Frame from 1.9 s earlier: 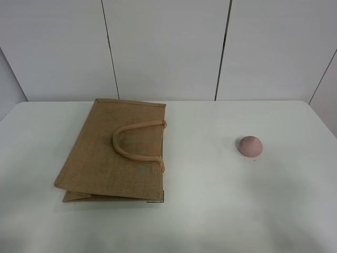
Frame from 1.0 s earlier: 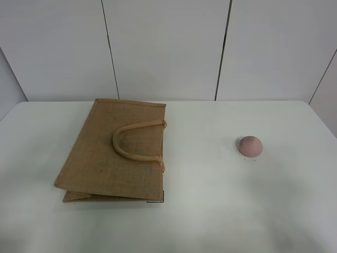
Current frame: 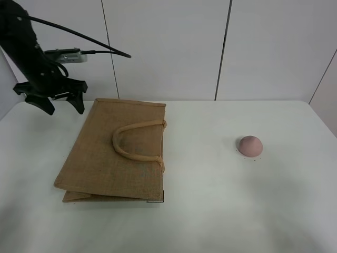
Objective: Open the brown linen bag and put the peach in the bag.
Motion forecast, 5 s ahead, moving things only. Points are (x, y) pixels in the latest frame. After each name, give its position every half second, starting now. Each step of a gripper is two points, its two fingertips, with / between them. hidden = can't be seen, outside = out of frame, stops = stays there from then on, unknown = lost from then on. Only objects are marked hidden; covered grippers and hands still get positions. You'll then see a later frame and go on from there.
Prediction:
brown linen bag: (118, 151) (118, 151) (118, 151) (119, 153) (120, 150) (120, 144) (120, 138) (126, 132) (128, 130) stops
left gripper: (52, 115)/(82, 114) (98, 125)/(125, 126) (104, 144)/(131, 143) (108, 150)/(130, 150) (108, 132)/(121, 132) (101, 91)/(112, 92) (94, 51)/(103, 52) (87, 30)/(96, 31) (85, 27)/(95, 28) stops
right gripper: outside outside outside outside outside outside outside outside outside (286, 137)/(333, 137) (253, 136)/(289, 135)

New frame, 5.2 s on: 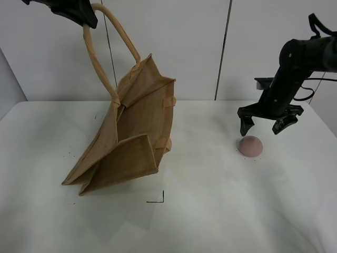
pink peach: (251, 146) (251, 146) (249, 135) (220, 68) (155, 86) (135, 106) (128, 114) (123, 134) stops
right gripper: (243, 136)/(275, 134) (236, 151)/(265, 149) (247, 140)/(251, 138) (216, 75)/(222, 71) (153, 93)/(159, 89) (133, 113)/(140, 109) (125, 122)/(132, 118) (120, 125)/(143, 117) (144, 118)/(172, 107) (184, 111)/(213, 103) (234, 100)/(264, 98)

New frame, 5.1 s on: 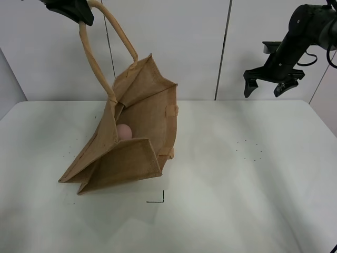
brown linen bag: (128, 131) (128, 131) (128, 131) (128, 131) (129, 131) (132, 136) (137, 149) stops
left gripper: (81, 24)/(91, 26) (81, 24)/(91, 26) (81, 24)/(91, 26) (81, 24)/(91, 26) (82, 25)/(92, 26) (96, 38)/(106, 39) (129, 86)/(137, 87) (130, 109)/(146, 110) (119, 119)/(140, 120) (85, 114)/(108, 114) (46, 115)/(70, 114)
right gripper: (246, 98)/(276, 96) (261, 109)/(297, 108) outside outside outside outside outside outside outside outside outside

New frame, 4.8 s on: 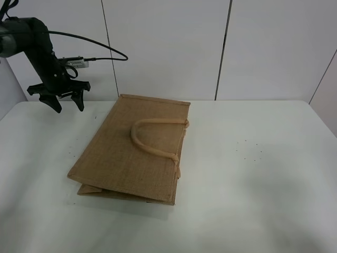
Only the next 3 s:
left gripper: (59, 113)/(82, 111) (18, 121)/(45, 119) outside outside outside outside outside

